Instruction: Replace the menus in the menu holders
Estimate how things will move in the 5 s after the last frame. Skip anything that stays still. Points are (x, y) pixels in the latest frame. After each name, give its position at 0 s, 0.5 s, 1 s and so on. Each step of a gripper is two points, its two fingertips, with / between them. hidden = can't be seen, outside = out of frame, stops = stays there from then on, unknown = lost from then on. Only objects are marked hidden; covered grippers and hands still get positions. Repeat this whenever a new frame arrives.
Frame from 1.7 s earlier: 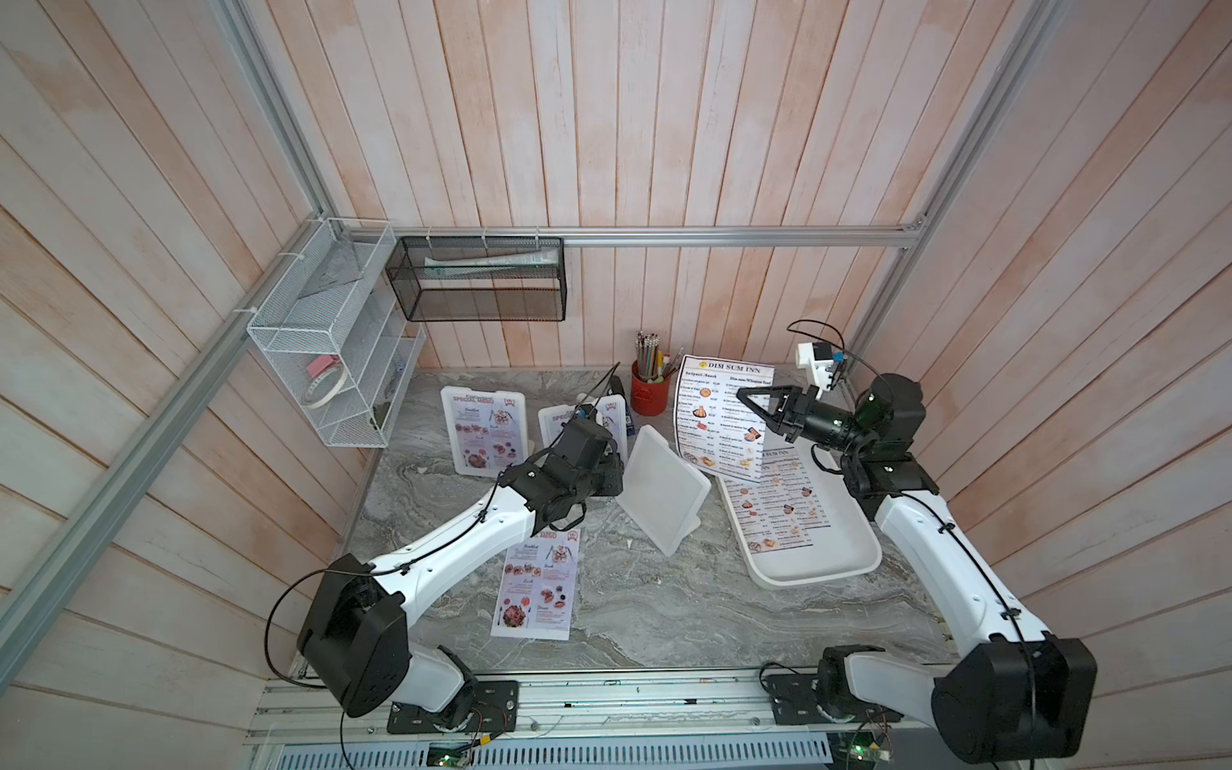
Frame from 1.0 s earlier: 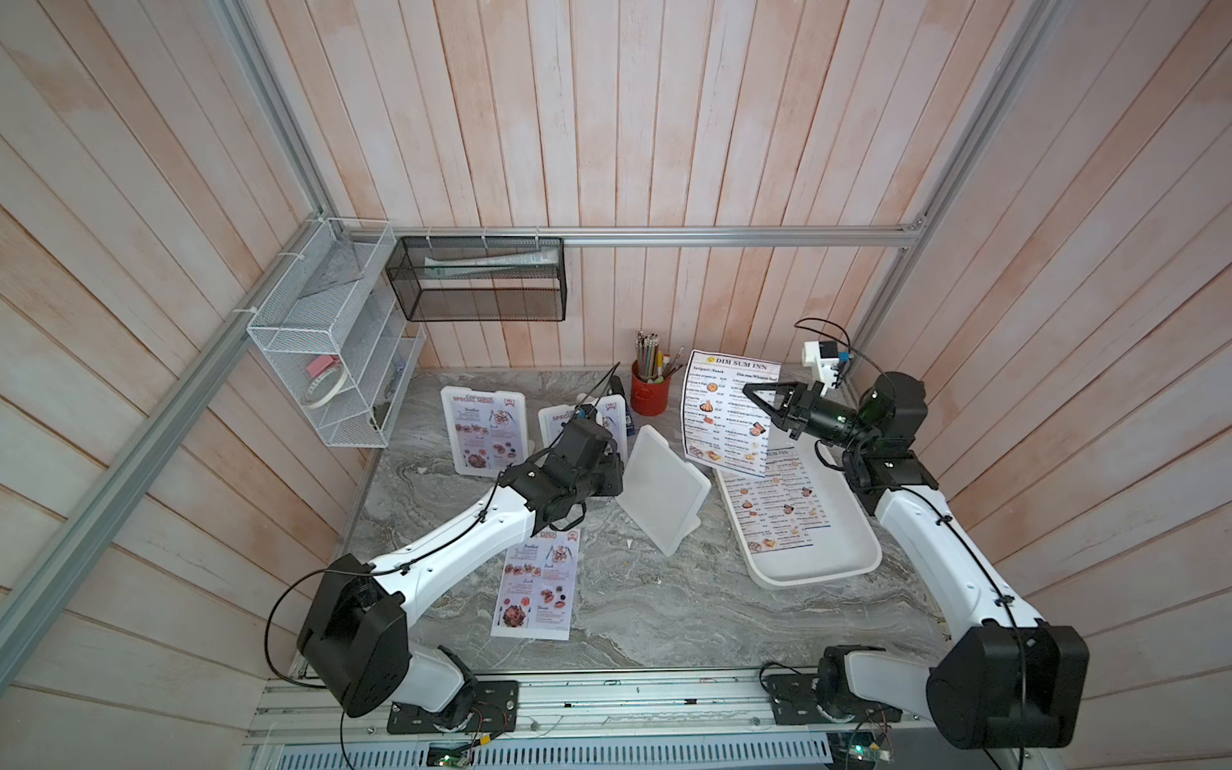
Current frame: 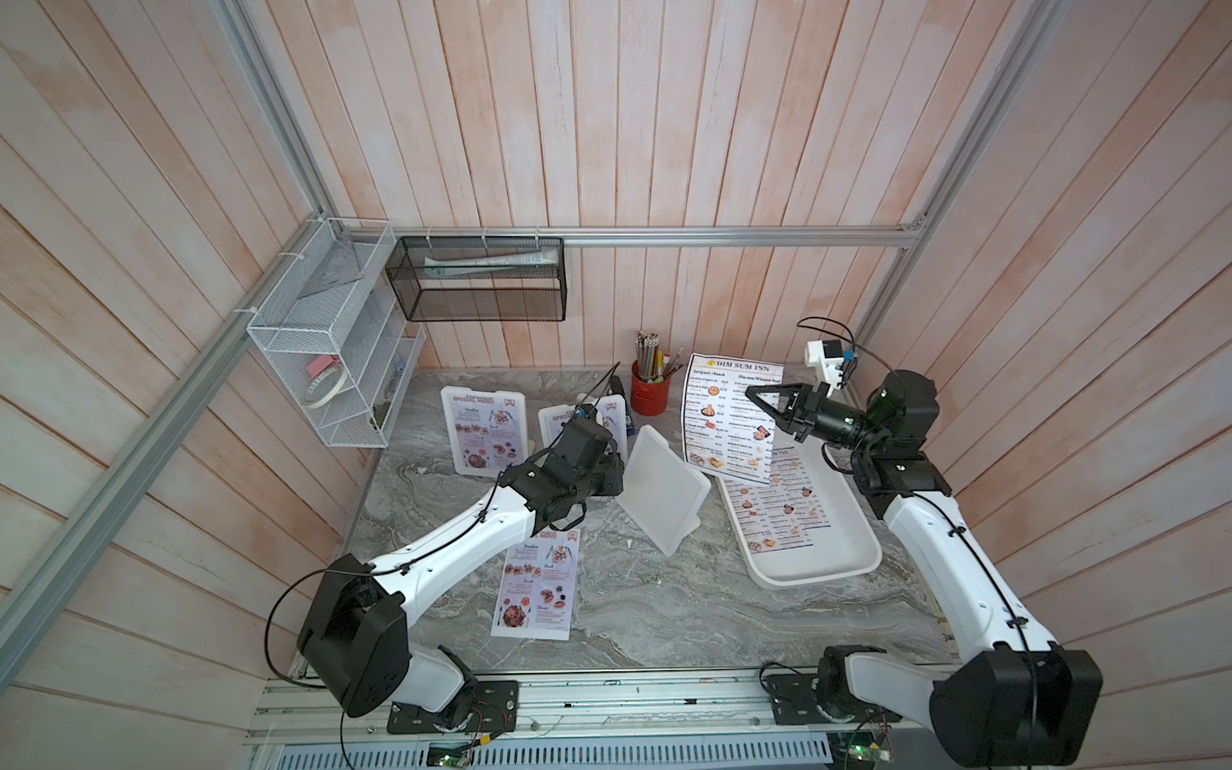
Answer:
Dim Sum Inn menu sheet: (732, 418) (733, 417) (734, 416) (735, 417) (734, 420) (731, 424) (728, 427) (727, 424) (720, 419) (703, 417) (687, 413)
robot's right gripper: (748, 391)/(748, 391) (749, 392)/(749, 392) (752, 391)/(752, 391) (750, 394)/(750, 394) (749, 396)/(749, 396) (748, 396)/(748, 396) (744, 396)/(744, 396) (745, 394)/(745, 394) (740, 389)/(740, 389) (714, 386)/(714, 386) (693, 385)/(693, 385)

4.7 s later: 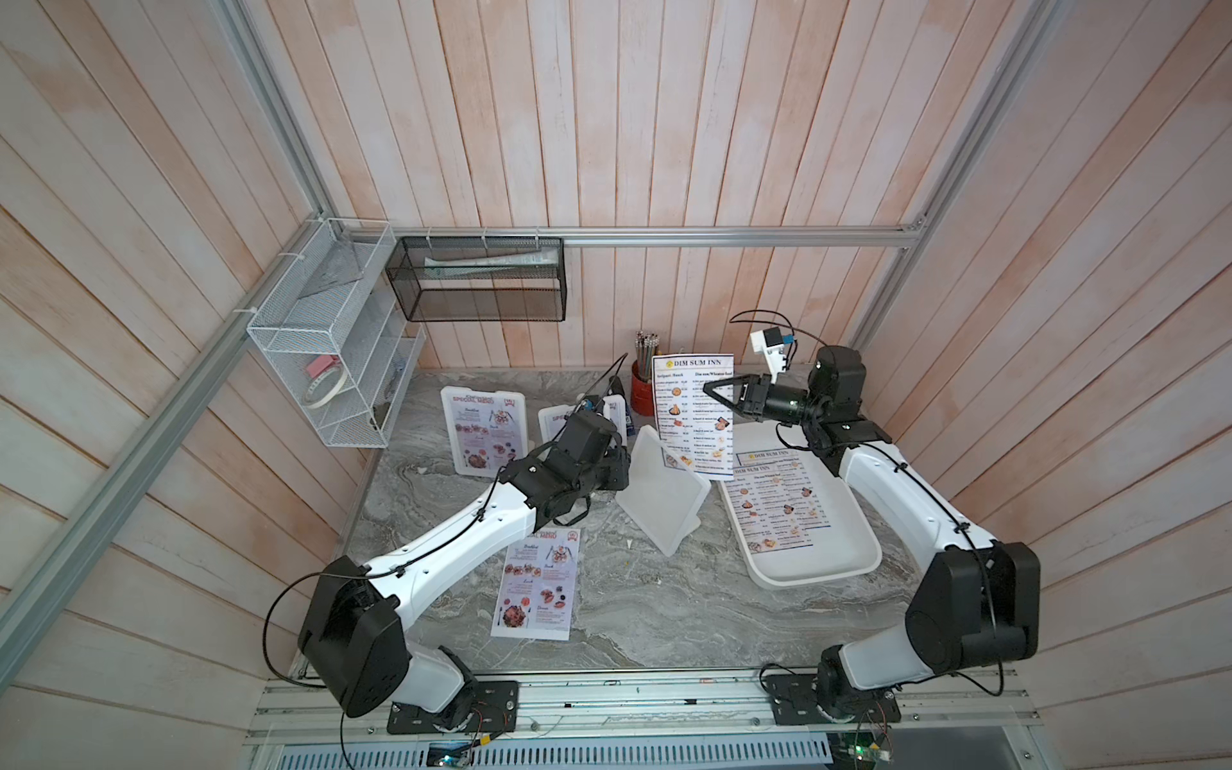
Dim Sum Inn menu sheet: (695, 416) (681, 412) (681, 412) (683, 412) (685, 414) (687, 418) (685, 418) (684, 431) (683, 441) (679, 446) (678, 451)
robot's left gripper: (605, 458)/(630, 459) (598, 457)/(623, 457) (594, 461)/(620, 461) (589, 465)/(614, 466) (587, 465)/(612, 465) (586, 465)/(611, 465) (587, 464)/(613, 464) (585, 463)/(611, 463) (600, 451)/(630, 452) (620, 437)/(656, 441) (635, 412)/(683, 418)
robot's right gripper: (704, 387)/(704, 388) (691, 386)/(691, 386) (690, 388)/(690, 388) (695, 395)/(695, 395) (698, 399)/(698, 399) (701, 409)/(701, 409) (698, 410)/(699, 410) (695, 418)/(697, 416) (696, 442)/(701, 439) (690, 435)/(695, 433) (697, 446)/(706, 443)

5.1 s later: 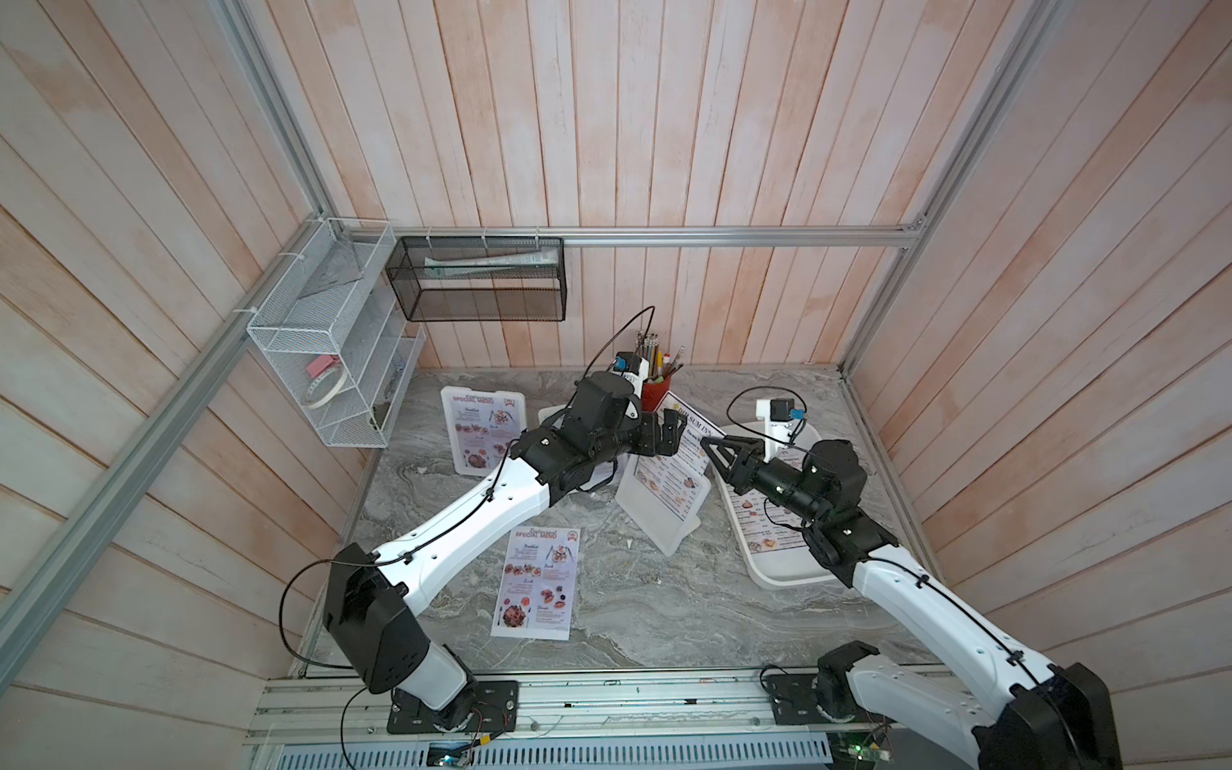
Dim Sum Inn menu sheet: (678, 452) (677, 455) (676, 456) (676, 456) (676, 456) (676, 456) (673, 461) (664, 482) stops
robot's left gripper: (637, 414)/(685, 420) (639, 409)/(688, 415) (636, 409)/(684, 414) (617, 413)/(667, 418) (593, 441)/(643, 446) (579, 446)/(630, 451) (577, 447)/(628, 451) (577, 447)/(628, 451) (577, 447)/(628, 450) (575, 447)/(627, 450) (568, 453)/(619, 456)
robot's right gripper: (702, 440)/(711, 438) (690, 446)/(690, 446) (686, 451)/(695, 447) (692, 421)/(696, 419) (702, 392)/(713, 390) (692, 416)/(696, 416) (688, 421)/(689, 421) (675, 444)/(675, 444) (675, 451)/(680, 451) (691, 416)/(694, 417) (677, 438)/(679, 439)

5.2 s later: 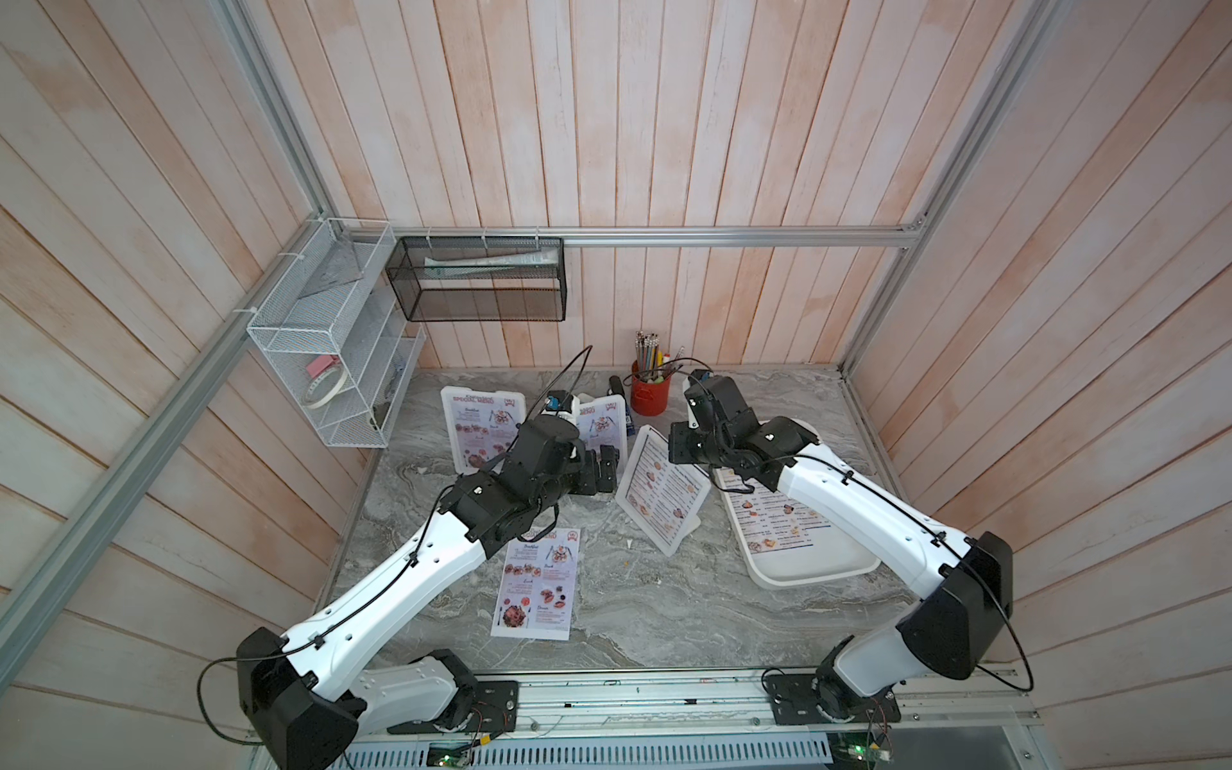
Dim Sum Inn menu sheet: (662, 485) (662, 485) (662, 485) (661, 486) (658, 487) (658, 487) (659, 487) (660, 487) (665, 481) (685, 458) (701, 441)
clear white-edged menu holder: (662, 489) (662, 489) (662, 489) (661, 489) (658, 489) (658, 489) (658, 489) (658, 489) (664, 483) (685, 460) (701, 443)
robot's left gripper: (566, 452)/(617, 454) (565, 453)/(616, 455) (564, 454)/(615, 456) (561, 454)/(613, 456) (557, 455)/(609, 456) (556, 455)/(609, 456) (555, 454)/(607, 455) (537, 449)/(589, 446) (499, 475)/(551, 466) stops
robot's right gripper: (674, 439)/(676, 439) (671, 441)/(673, 441) (671, 424)/(675, 424) (664, 428)/(669, 428) (662, 427)/(667, 427) (676, 440)/(682, 439) (684, 429)/(702, 428) (672, 465)/(687, 463) (636, 508)/(654, 506) (672, 483)/(690, 485) (682, 467)/(700, 467)

